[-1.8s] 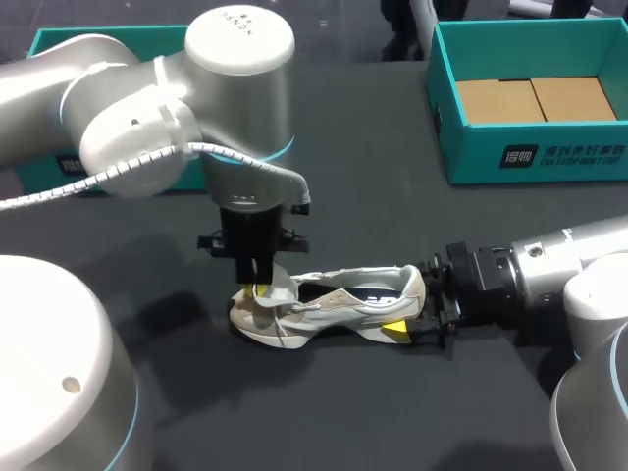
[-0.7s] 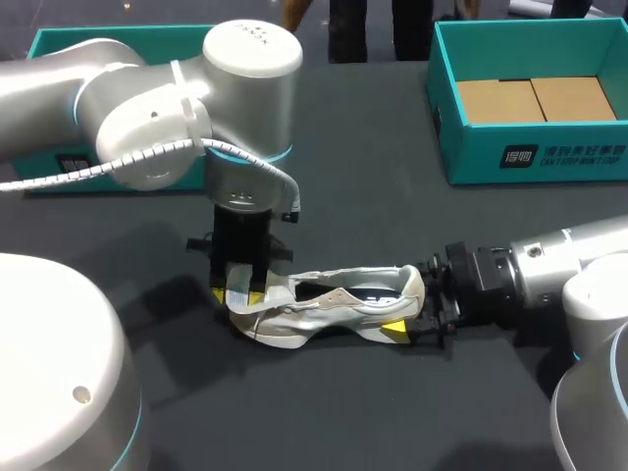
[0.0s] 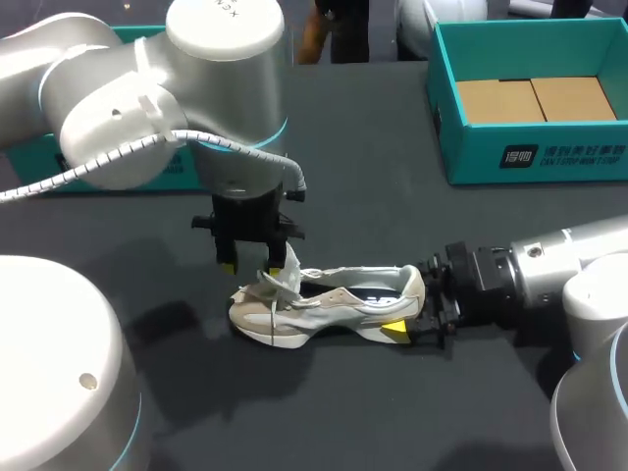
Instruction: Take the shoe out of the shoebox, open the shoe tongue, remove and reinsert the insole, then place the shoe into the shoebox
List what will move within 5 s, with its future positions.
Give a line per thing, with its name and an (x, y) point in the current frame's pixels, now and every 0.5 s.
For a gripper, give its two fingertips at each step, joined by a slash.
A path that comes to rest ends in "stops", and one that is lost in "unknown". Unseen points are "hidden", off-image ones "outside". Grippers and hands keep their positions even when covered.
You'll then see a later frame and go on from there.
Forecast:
robot's left gripper: (238, 271)/(269, 273) (260, 249)/(292, 253) (296, 232)/(322, 240) (340, 228)/(340, 229) (372, 231)/(372, 231) (375, 259)/(375, 259) (380, 263)/(380, 263) (380, 274)/(380, 274) (376, 282)/(376, 282) (377, 297)/(377, 297) (366, 308)/(366, 308)

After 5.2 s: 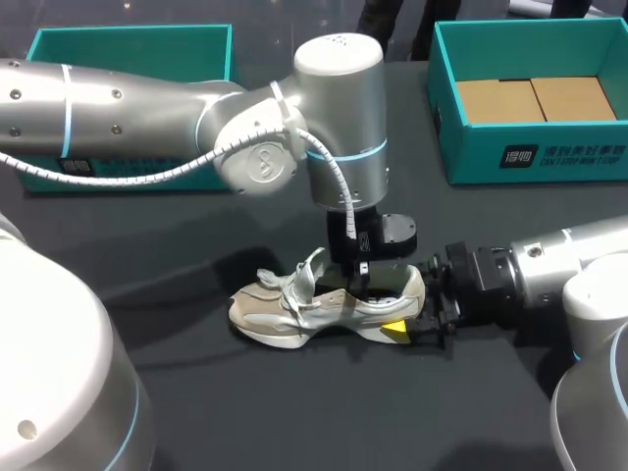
blue and black insole: (331, 303) (331, 304) (331, 305) (331, 305) (331, 303) (332, 301) (335, 295) (340, 290) (345, 288) (350, 286) (352, 286)
robot's left gripper: (359, 312)/(359, 312) (351, 319)/(351, 319) (342, 313)/(341, 325) (344, 307)/(344, 320) (346, 308)/(346, 310) (344, 304)/(344, 305) (336, 293)/(336, 294) (344, 277)/(344, 278) (359, 268)/(359, 269) (363, 261)/(365, 282) (368, 266)/(370, 291)

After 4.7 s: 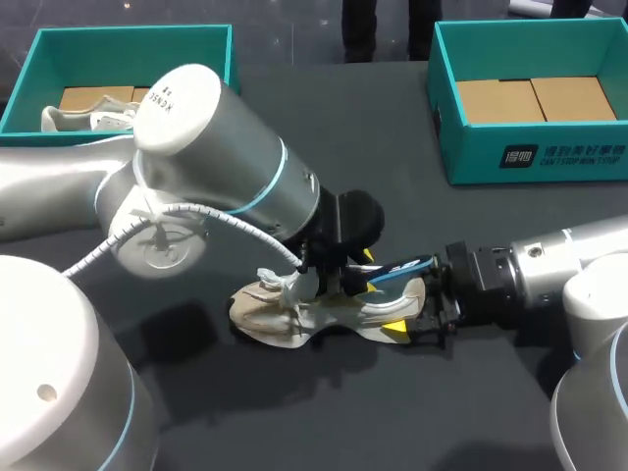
blue and black insole: (352, 286) (352, 286) (352, 286) (352, 286) (353, 285) (354, 282) (359, 278) (373, 269) (392, 254) (387, 247) (373, 235)
robot's left gripper: (366, 266)/(369, 289) (369, 267)/(372, 293) (370, 272)/(376, 298) (374, 268)/(380, 293) (379, 268)/(384, 292) (384, 268)/(389, 288) (393, 272)/(393, 275) (411, 260)/(411, 263) (438, 243)/(438, 246) (429, 240)/(429, 243) (425, 216)/(425, 220)

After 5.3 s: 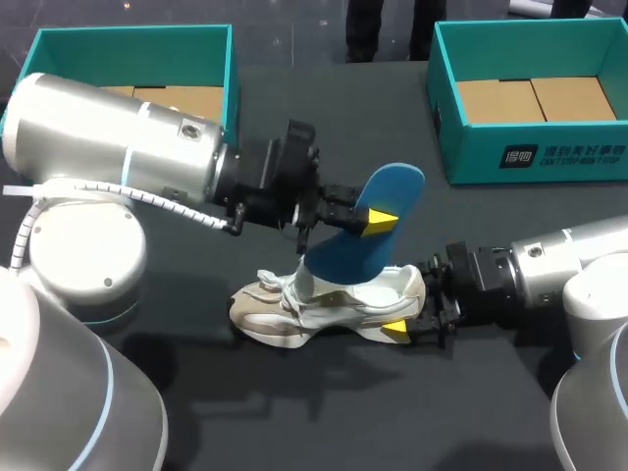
blue and black insole: (364, 228) (345, 213) (335, 238) (317, 248) (305, 253) (297, 255) stops
robot's left gripper: (395, 220)/(395, 223) (372, 191)/(372, 193) (358, 213)/(358, 215) (342, 218)/(342, 221) (325, 226)/(325, 229) (317, 229)/(316, 231) stops
robot's right gripper: (382, 329)/(378, 290) (382, 329)/(378, 290) (383, 329)/(378, 290) (382, 329)/(378, 290) (383, 329)/(378, 290) (383, 329)/(378, 290) (390, 330)/(387, 286) (407, 316)/(406, 272) (409, 309)/(409, 264) (408, 309)/(408, 265) (402, 311)/(405, 265)

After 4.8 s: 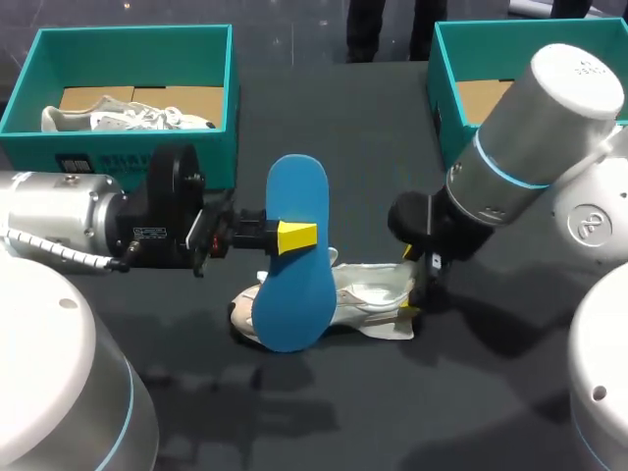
beige and white sneaker: (330, 304) (330, 304) (330, 304) (330, 304) (330, 304) (330, 304) (330, 304) (330, 304) (337, 294) (344, 283) (349, 272)
robot's right gripper: (406, 309)/(408, 265) (399, 312)/(402, 266) (391, 309)/(395, 261) (373, 292)/(374, 244) (361, 294)/(360, 248) (354, 299)/(353, 255) (349, 301)/(348, 267) (349, 289)/(349, 286) (353, 283)/(353, 281) (366, 269)/(366, 267) (374, 269)/(375, 267)

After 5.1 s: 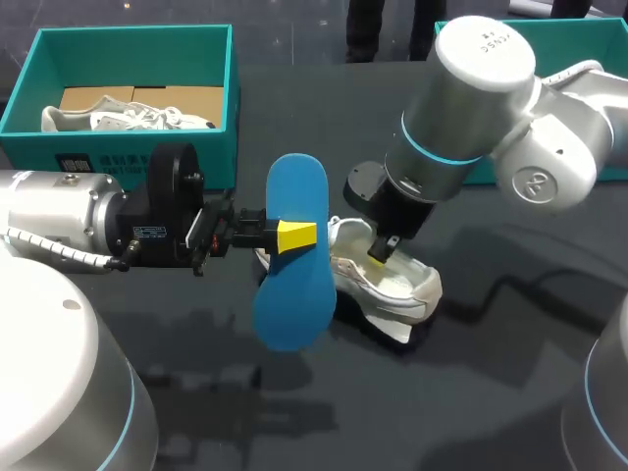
beige and white sneaker: (350, 270) (357, 261) (353, 258) (351, 266) (350, 276) (349, 281) stops
robot's right gripper: (375, 264)/(376, 263) (381, 258)/(383, 258) (376, 261)/(378, 260) (378, 274)/(380, 274) (370, 284)/(372, 284) (368, 289)/(370, 289) (369, 295)/(371, 295) (353, 293)/(384, 294) (354, 273)/(403, 278) (358, 245)/(404, 257) (385, 229)/(423, 249)

